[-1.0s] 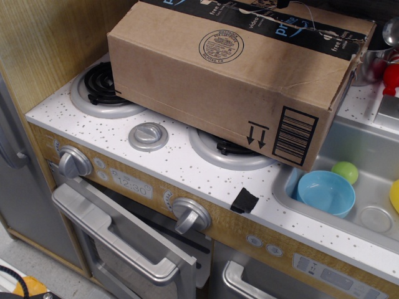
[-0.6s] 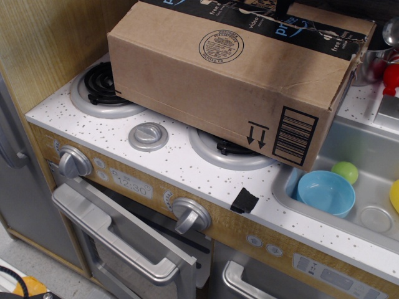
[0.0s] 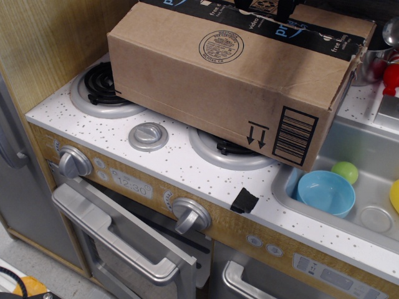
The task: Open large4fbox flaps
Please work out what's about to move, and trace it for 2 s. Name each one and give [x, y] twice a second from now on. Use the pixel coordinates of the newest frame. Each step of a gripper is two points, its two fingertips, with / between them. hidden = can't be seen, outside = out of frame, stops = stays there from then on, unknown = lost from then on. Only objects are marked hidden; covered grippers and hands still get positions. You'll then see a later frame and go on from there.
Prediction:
cardboard box: [238, 75] [238, 75] [238, 74] [237, 69] [236, 65]
black gripper: [241, 9]/[282, 21] [245, 12]/[285, 23] [249, 6]/[291, 17] outside outside

